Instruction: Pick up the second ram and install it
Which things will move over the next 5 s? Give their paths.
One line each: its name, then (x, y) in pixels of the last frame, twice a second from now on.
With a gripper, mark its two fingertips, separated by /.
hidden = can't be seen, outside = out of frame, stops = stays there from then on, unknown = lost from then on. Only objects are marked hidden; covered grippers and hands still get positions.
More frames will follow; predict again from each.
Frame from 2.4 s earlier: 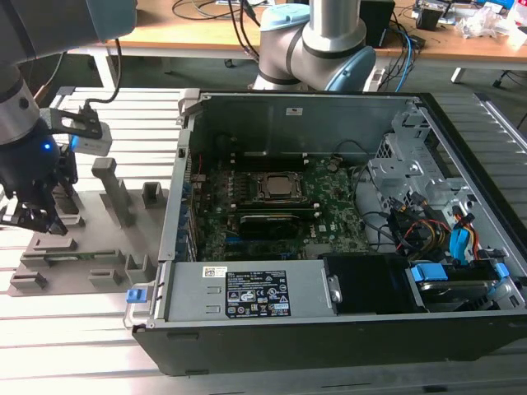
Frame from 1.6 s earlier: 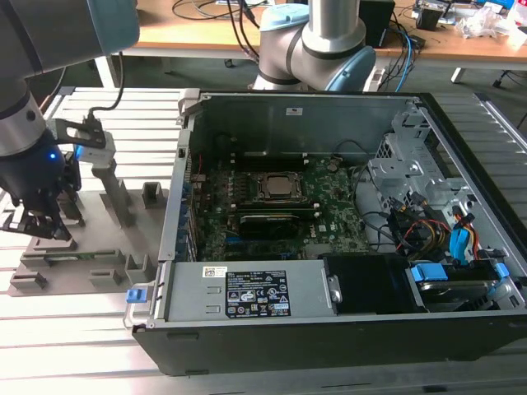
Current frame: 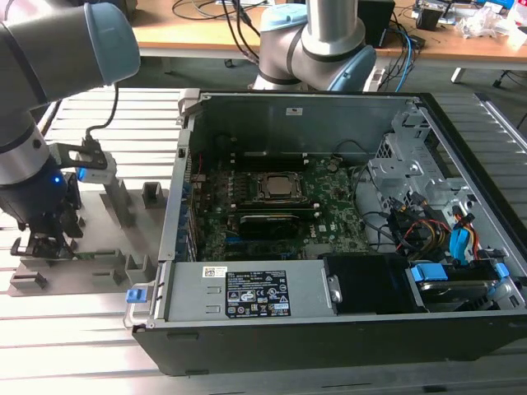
gripper: (76, 247)/(69, 266) (78, 251)/(72, 270) (79, 258)/(73, 277) (82, 260)/(76, 278) (82, 259)/(76, 278) (81, 257)/(75, 276) (79, 257)/(73, 276) (78, 262)/(75, 271) stops

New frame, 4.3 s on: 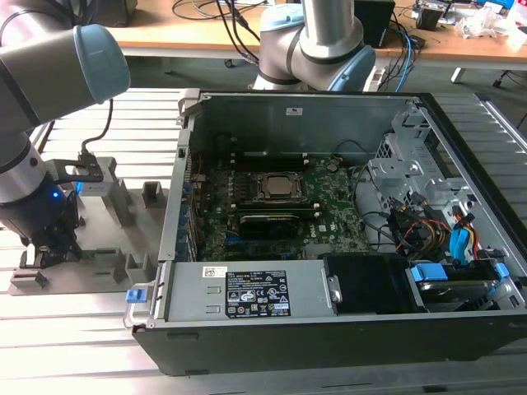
green RAM stick: (71, 257) (71, 257) (70, 256) (67, 253) (65, 250) (63, 247) (61, 245) (59, 242) (57, 240) (56, 237) (54, 234)
gripper: (76, 265)/(76, 268) (76, 265)/(76, 268) (76, 265)/(75, 268) (74, 262)/(73, 264) (72, 260)/(71, 262) (70, 257)/(69, 260) (69, 256)/(68, 258) (67, 254)/(66, 256) (65, 251)/(64, 253) (64, 249)/(63, 252) (62, 247)/(61, 249)

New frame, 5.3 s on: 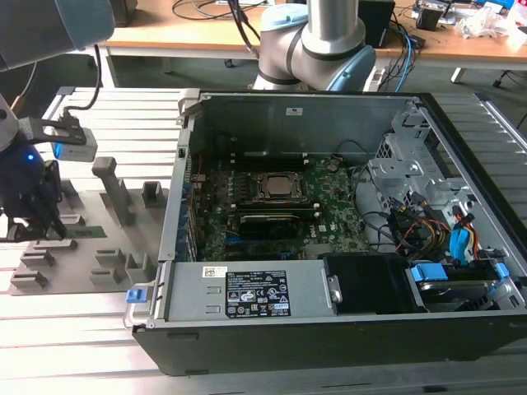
green RAM stick: (53, 233) (51, 231) (47, 226) (44, 222) (40, 218) (37, 213) (33, 208) (29, 203) (25, 197) (20, 192) (16, 186)
gripper: (60, 245)/(59, 247) (58, 243)/(58, 245) (56, 240)/(55, 242) (53, 235)/(52, 238) (51, 233)/(50, 235) (48, 230)/(47, 232) (46, 227)/(45, 229) (41, 221)/(40, 223) (35, 214)/(34, 216) (32, 209)/(31, 212) (29, 205)/(27, 207)

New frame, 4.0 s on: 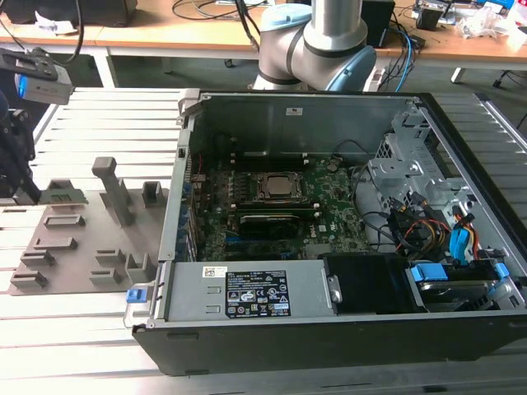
green RAM stick: (25, 197) (20, 192) (16, 186) (12, 181) (7, 175) (6, 169) (4, 163) (2, 157) (1, 151) (0, 145) (0, 142)
gripper: (35, 214)/(34, 216) (32, 209)/(31, 212) (29, 205)/(27, 207) (25, 200)/(24, 202) (20, 194)/(19, 196) (15, 188)/(14, 191) (10, 181)/(9, 184) (6, 176)/(5, 179) (3, 172)/(1, 175) outside outside

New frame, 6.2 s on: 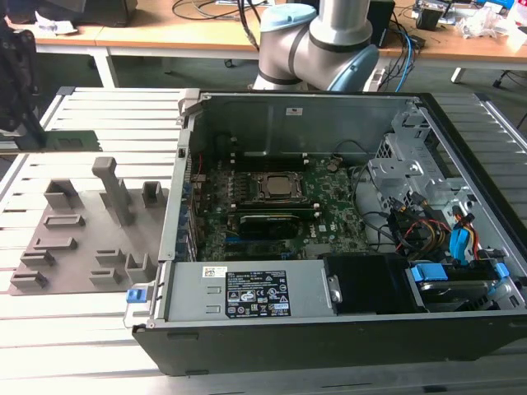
green RAM stick: (27, 142) (44, 142) (64, 142) (86, 142) (100, 142) (125, 142) (145, 142) (161, 142) (178, 142) (194, 142) (210, 142)
gripper: (40, 164)/(39, 166) (55, 163)/(53, 166) (76, 163)/(75, 165) (95, 162)/(94, 165) (110, 162)/(109, 164) (130, 161)/(129, 164) (147, 161)/(146, 163) (162, 161)/(161, 163) (176, 160)/(176, 163) (194, 160)/(194, 162) (211, 159)/(210, 162)

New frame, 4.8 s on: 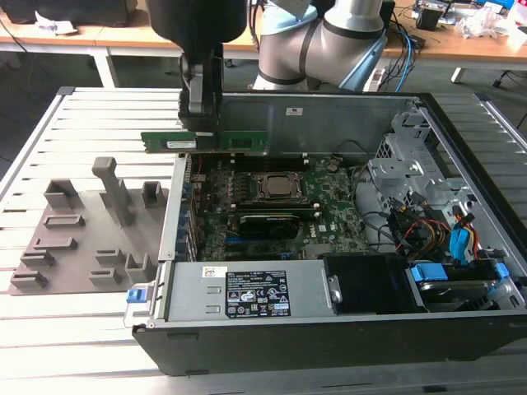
green RAM stick: (204, 142) (220, 142) (237, 142) (264, 142) (289, 142) (310, 141) (315, 137) (320, 134) (324, 132) (327, 132) (333, 133)
gripper: (206, 160)/(205, 162) (218, 159)/(218, 162) (232, 159)/(231, 161) (267, 158)/(267, 160) (287, 157)/(288, 160) (306, 157)/(307, 159) (311, 151)/(311, 154) (316, 145)/(316, 148) (320, 145)/(320, 147) (323, 145)/(324, 147) (327, 146)/(327, 148)

